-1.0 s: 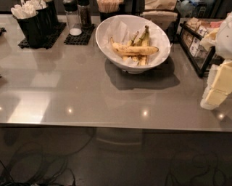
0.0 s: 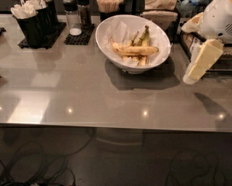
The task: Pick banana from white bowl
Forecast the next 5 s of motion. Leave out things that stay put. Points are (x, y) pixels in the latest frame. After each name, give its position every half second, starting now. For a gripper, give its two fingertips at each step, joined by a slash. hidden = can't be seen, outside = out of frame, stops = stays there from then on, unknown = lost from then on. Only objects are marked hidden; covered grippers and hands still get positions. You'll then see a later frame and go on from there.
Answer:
robot gripper: (187, 81)/(183, 29) (171, 69)/(166, 25) (162, 65)/(157, 25) (159, 65)/(159, 28) (146, 61)/(149, 29) (144, 58)/(146, 32) (142, 55)/(143, 36) (139, 54)/(140, 39) (135, 55)/(137, 41) (135, 59)/(138, 43) (136, 58)/(139, 43)

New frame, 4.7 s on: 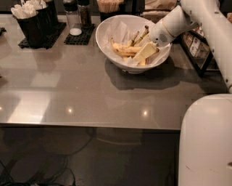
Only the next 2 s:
spotted yellow banana: (134, 50) (135, 47) (136, 44) (139, 41) (147, 36)
robot gripper: (134, 61)/(138, 44) (136, 56)/(139, 42) (138, 52)/(141, 40) (143, 48)/(145, 38) (154, 45)/(156, 35)

